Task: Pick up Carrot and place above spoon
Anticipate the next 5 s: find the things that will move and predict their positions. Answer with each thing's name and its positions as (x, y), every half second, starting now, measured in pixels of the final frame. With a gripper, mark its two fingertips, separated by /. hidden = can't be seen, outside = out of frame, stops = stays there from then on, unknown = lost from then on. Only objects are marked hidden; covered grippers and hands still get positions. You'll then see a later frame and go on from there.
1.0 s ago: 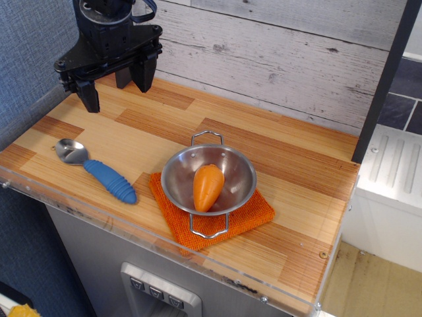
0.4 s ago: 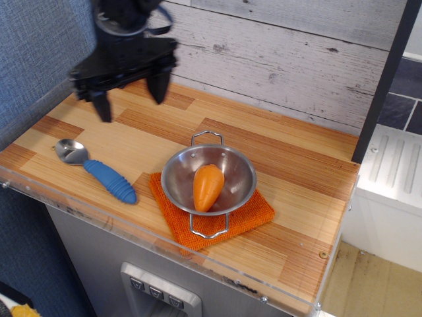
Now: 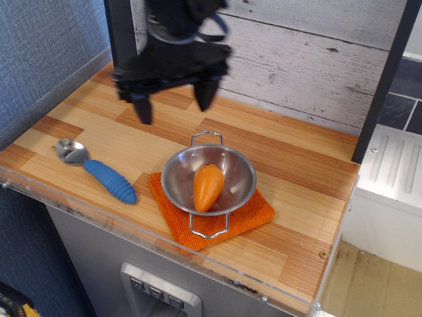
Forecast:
orange toy carrot: (208, 187) (208, 187) (208, 187) (207, 188) (206, 188) (204, 148) (169, 94) (132, 97) (96, 101) (90, 105) (84, 110)
black robot gripper: (146, 124)/(204, 110) (179, 154)/(236, 149) (191, 172)/(245, 172) (189, 183)/(235, 182) (187, 193)/(226, 192) (183, 149)/(224, 150) (146, 96)/(190, 98) (112, 101)/(152, 100) (77, 106)/(114, 103) (72, 111)/(107, 108) (68, 117)/(101, 113)

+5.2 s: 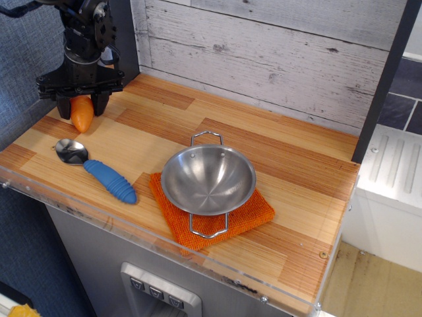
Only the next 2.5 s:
orange toy carrot: (82, 112) (84, 113) (86, 114) (90, 115) (94, 118) (92, 119)
black robot gripper: (66, 119)/(98, 115) (59, 113)/(97, 108) (52, 107)/(95, 102) (42, 85)/(91, 79) (31, 53)/(85, 46) (32, 53)/(86, 46)

